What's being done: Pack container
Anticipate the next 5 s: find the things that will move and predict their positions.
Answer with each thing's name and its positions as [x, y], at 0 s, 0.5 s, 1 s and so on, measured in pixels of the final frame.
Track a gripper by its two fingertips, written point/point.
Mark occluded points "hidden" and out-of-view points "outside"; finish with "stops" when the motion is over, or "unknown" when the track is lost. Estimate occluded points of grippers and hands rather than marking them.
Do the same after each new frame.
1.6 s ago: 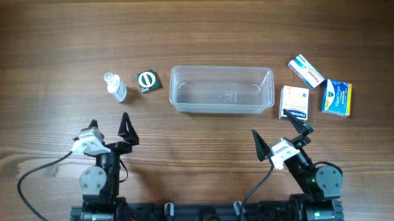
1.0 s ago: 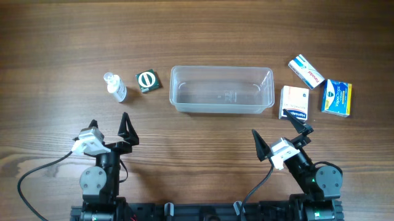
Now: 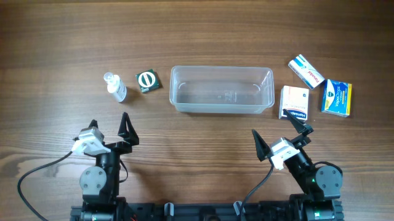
robot's left gripper: [96, 120]/[125, 113] [96, 120]/[125, 113] [96, 120]/[125, 113] [96, 120]/[125, 113] [96, 120]/[125, 113] [96, 120]/[125, 113] [96, 120]/[125, 113] [96, 120]/[125, 113] [96, 120]/[125, 113] [97, 108]/[129, 108] [103, 78]/[135, 76]

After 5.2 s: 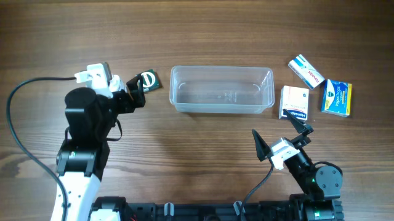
robot's left gripper: [109, 80]/[140, 77] [122, 82]/[150, 81] [137, 90]/[159, 91] [136, 91]/[158, 88] [117, 75]/[146, 73] [91, 80]/[122, 78] [102, 88]/[129, 87] [105, 85]/[126, 84] [105, 84]/[126, 83] [110, 85]/[124, 84] [113, 83]/[120, 83]

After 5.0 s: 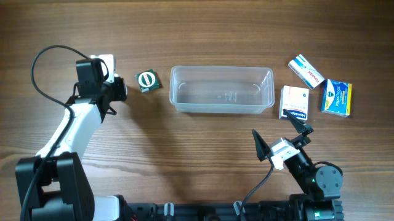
small white bottle: [117, 86] [119, 77] hidden hidden hidden hidden hidden hidden hidden [182, 87] [182, 87]
robot's left gripper: [113, 83]/[120, 83] [113, 74]/[121, 74] [144, 55]/[153, 56] [180, 71]/[189, 73] [179, 77]/[188, 77] [178, 81]/[186, 81] [177, 83]/[185, 83] [178, 84]/[186, 84] [176, 83]/[188, 83] [175, 79]/[187, 80] [175, 71]/[177, 71]

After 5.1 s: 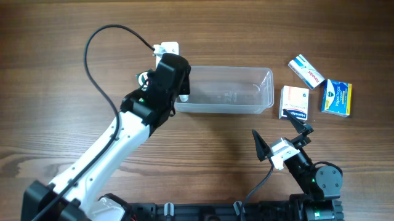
small green box with white circle: [148, 81] hidden hidden [148, 81] hidden hidden hidden hidden hidden [140, 64] [181, 70]
robot's left gripper: [174, 68]/[176, 68] [147, 66]/[149, 65] [119, 68]/[136, 61] [131, 77]/[150, 69] [138, 82]/[157, 74] [132, 83]/[157, 73] [133, 84]/[158, 74] [137, 84]/[156, 77] [138, 83]/[154, 79] [131, 71]/[148, 67] [168, 68]/[187, 69]

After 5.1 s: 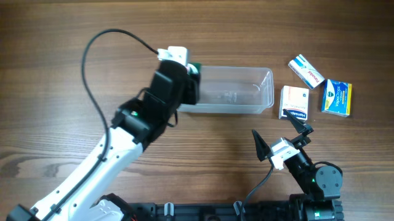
small green box with white circle: [191, 72] hidden hidden [218, 98] [231, 94] stops
robot's left gripper: [179, 73]/[197, 75] [193, 89]/[210, 91] [192, 93]/[209, 95] [190, 93]/[211, 95] [197, 90]/[215, 92] [225, 85]/[226, 85] [102, 57]/[102, 57] [81, 69]/[110, 52] stops
robot's right gripper: [255, 130]/[283, 110] [255, 130]/[283, 110] [255, 130]/[283, 110] [255, 130]/[283, 110] [255, 130]/[283, 110] [255, 130]/[283, 110] [255, 130]/[283, 110] [255, 130]/[283, 110] [248, 137]/[274, 114] [261, 73]/[290, 62] [238, 73]/[266, 70]

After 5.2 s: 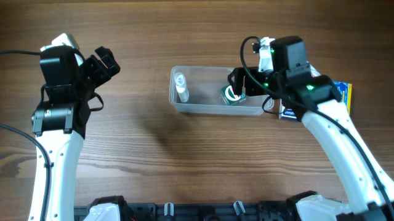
small green box with white circle: [233, 94] [233, 94] hidden hidden hidden hidden [205, 90] hidden hidden hidden [199, 92]
robot's right gripper: [230, 78]/[259, 76] [224, 91]/[252, 85] [219, 93]/[245, 85] [224, 97]/[240, 92] [226, 98]/[241, 94] [212, 91]/[228, 92] [195, 93]/[212, 93] [191, 89]/[208, 90] [190, 90]/[207, 91] [187, 92]/[210, 94] [193, 91]/[208, 92]

